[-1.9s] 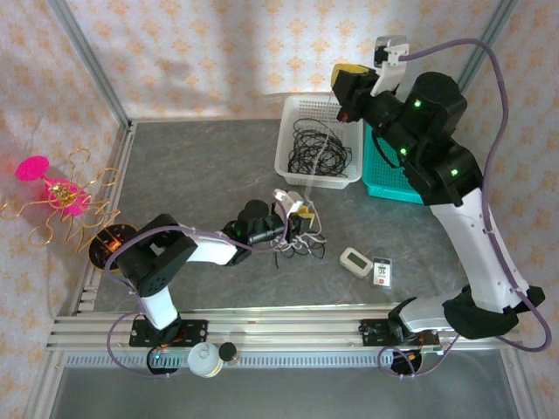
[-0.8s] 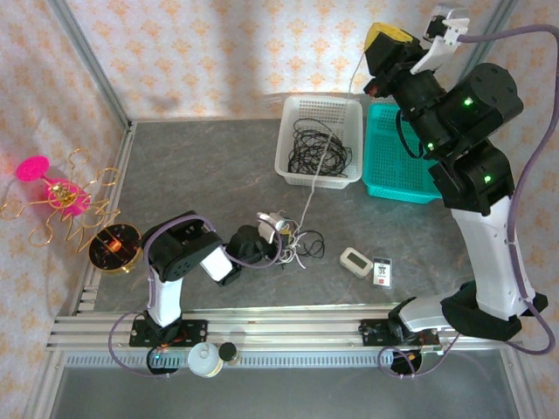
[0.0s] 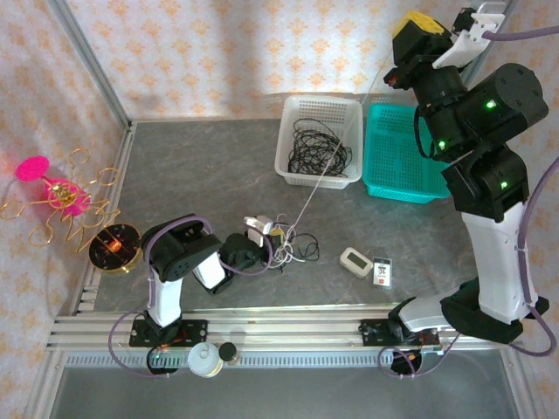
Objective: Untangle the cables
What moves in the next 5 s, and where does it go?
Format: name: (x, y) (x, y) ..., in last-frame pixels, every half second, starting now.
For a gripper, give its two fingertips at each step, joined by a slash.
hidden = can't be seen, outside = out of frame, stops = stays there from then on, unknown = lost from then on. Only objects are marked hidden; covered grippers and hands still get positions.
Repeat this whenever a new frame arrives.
thin white cable: (330, 161) (320, 160) (310, 158) (305, 152) (301, 162) (286, 204) (269, 221) (264, 220) (257, 212) (243, 197) (241, 199)
thick white cable: (282, 251) (280, 251) (277, 251) (276, 250) (273, 238) (266, 228) (263, 234) (262, 236) (259, 239) (255, 245) (255, 246)
thin white cable: (283, 249) (281, 250) (279, 250) (277, 250) (275, 239) (270, 230) (267, 237) (265, 238) (262, 241) stops
black cable: (300, 247) (298, 248) (295, 250) (294, 251) (295, 247) (290, 245) (284, 247) (284, 247) stops
robot's left gripper: (282, 232)/(282, 232) (265, 216)/(275, 220) (279, 207)/(295, 222) (298, 211)/(307, 222) (294, 183)/(294, 184) (275, 168)/(275, 168) (273, 170)/(273, 170) (271, 162)/(271, 162) (270, 148)/(270, 148) (251, 108)/(251, 108) (256, 119)/(256, 119)
robot's right gripper: (407, 14)/(407, 14) (386, 24)/(387, 24) (347, 34)/(347, 34) (352, 21)/(352, 21) (365, 45)/(365, 45) (389, 83)/(400, 86) (311, 186)/(319, 184) (272, 229)/(276, 217) (253, 217)/(261, 207) (260, 238)/(267, 232) (285, 208)/(296, 198)

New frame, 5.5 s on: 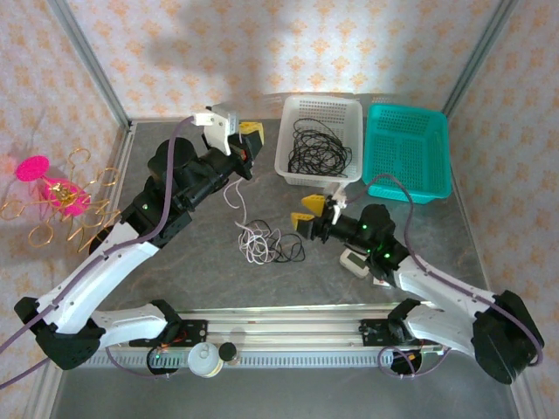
thin white cable: (243, 205) (250, 201) (251, 197) (247, 198) (246, 197) (250, 191) (254, 176) (255, 180) (262, 178) (272, 173) (243, 185)
robot's left gripper: (260, 125)/(260, 125) (260, 126)/(260, 126) (260, 128)/(260, 128) (260, 128)/(261, 128) (260, 129)/(261, 129) (256, 123)/(257, 123) (239, 97)/(240, 97) (239, 88)/(240, 88) (241, 91)/(241, 91) (235, 83)/(236, 83) (250, 112)/(251, 112)
robot's right gripper: (293, 214)/(302, 202) (260, 237)/(263, 226) (260, 236)/(264, 224) (255, 238)/(258, 227) (244, 234)/(246, 227) (246, 228)/(246, 228) (274, 241)/(274, 241) (274, 266)/(274, 266) (279, 270)/(279, 270) (284, 257)/(288, 253) (290, 208)/(304, 194)

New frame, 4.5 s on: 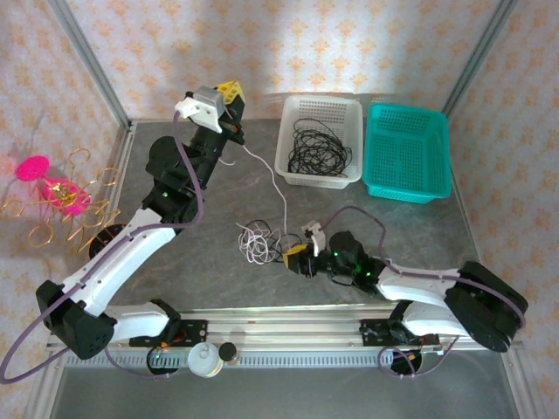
thin white cable: (272, 173) (243, 185) (252, 194) (246, 194) (266, 209) (272, 185) (321, 131) (380, 103) (397, 148) (399, 152) (401, 156)
robot's left gripper: (235, 83)/(236, 83) (250, 112)/(251, 112) (253, 120)/(253, 120) (255, 124)/(256, 124) (228, 136)/(251, 136) (226, 164)/(250, 165) (237, 190)/(258, 199) (232, 202)/(252, 211) (233, 208)/(253, 215) stops
robot's right gripper: (284, 256)/(289, 252) (289, 208)/(304, 194) (258, 195)/(265, 175) (249, 172)/(249, 172) (266, 196)/(266, 196) (283, 163)/(283, 163) (333, 97)/(333, 97) (407, 72)/(407, 72) (422, 118)/(422, 118) (402, 138)/(411, 144) (393, 133)/(404, 140)

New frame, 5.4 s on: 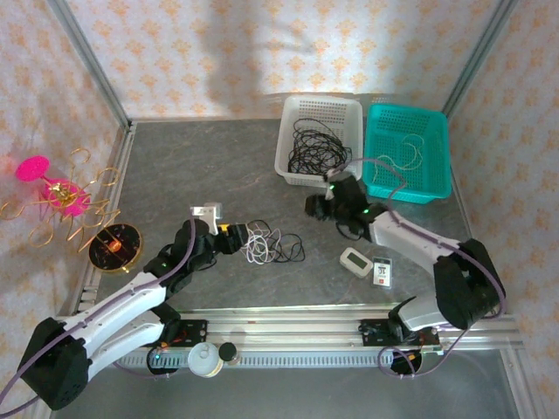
thick white cable: (256, 246) (256, 246) (256, 246) (256, 246) (265, 229) (265, 234) (279, 229) (279, 208) (273, 193) (269, 174) (261, 157)
robot's left gripper: (230, 226)/(246, 225) (232, 231)/(244, 225) (243, 219)/(252, 214) (251, 215)/(251, 215) (266, 190)/(266, 190) (283, 189)/(283, 189) (284, 169)/(284, 169) (271, 130)/(271, 130) (264, 99)/(264, 99) (243, 59)/(243, 59) (213, 27)/(213, 27)
robot's right gripper: (310, 203)/(320, 203) (298, 210)/(308, 210) (301, 213)/(310, 213) (300, 214)/(310, 214) (274, 232)/(280, 220) (258, 212)/(265, 202) (265, 227)/(269, 222) (268, 227)/(270, 225) (269, 226)/(273, 224) stops

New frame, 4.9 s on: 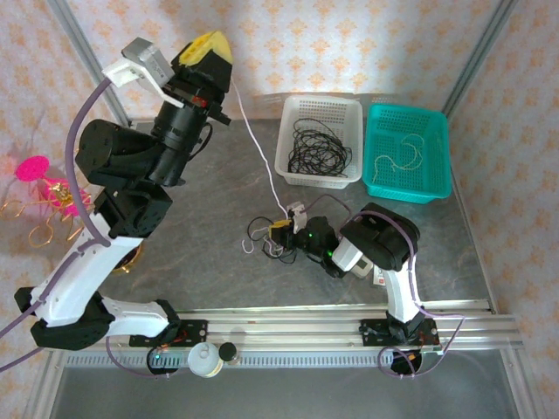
thick white cable: (264, 160) (251, 144) (212, 130) (218, 161) (242, 179) (246, 191) (259, 187) (305, 172) (359, 157) (402, 146) (400, 157)
robot's left gripper: (218, 33)/(218, 33) outside outside (164, 6)/(164, 6) (191, 40)/(191, 40) (250, 61)/(250, 61) (251, 61)/(251, 61) (224, 72)/(257, 87) (204, 141)/(234, 149) (214, 168)/(242, 174) (216, 179)/(243, 184)
robot's right gripper: (270, 228)/(275, 225) (269, 227)/(276, 223) (271, 226)/(277, 223) (267, 220)/(276, 215) (280, 199)/(296, 177) (256, 191)/(260, 164) (246, 188)/(247, 185) (272, 155)/(272, 154) (352, 69)/(353, 69) (417, 64)/(417, 64) (404, 111)/(404, 111)

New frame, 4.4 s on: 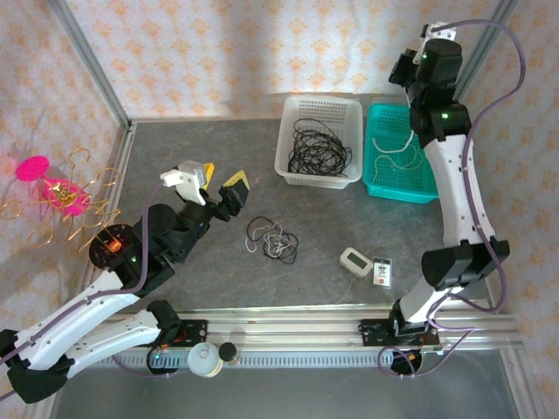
thick white cable: (402, 144) (401, 155) (399, 161) stops
robot's left gripper: (213, 165)/(241, 172) (216, 176)/(243, 181) (220, 192)/(245, 194) (226, 200)/(250, 200) (230, 234)/(242, 232) (242, 242)/(253, 240) (251, 236)/(251, 236) (249, 217)/(249, 217) (256, 200)/(256, 200) (261, 190)/(261, 190) (260, 172)/(260, 172)
robot's right gripper: (411, 53)/(412, 53) (409, 102)/(409, 102) (390, 130)/(400, 133) (384, 133)/(395, 138) (340, 188)/(350, 190) (338, 195)/(348, 197) (339, 193)/(348, 195) (307, 210)/(316, 205) (264, 232)/(267, 218) (253, 226)/(256, 219) (257, 225)/(260, 220)

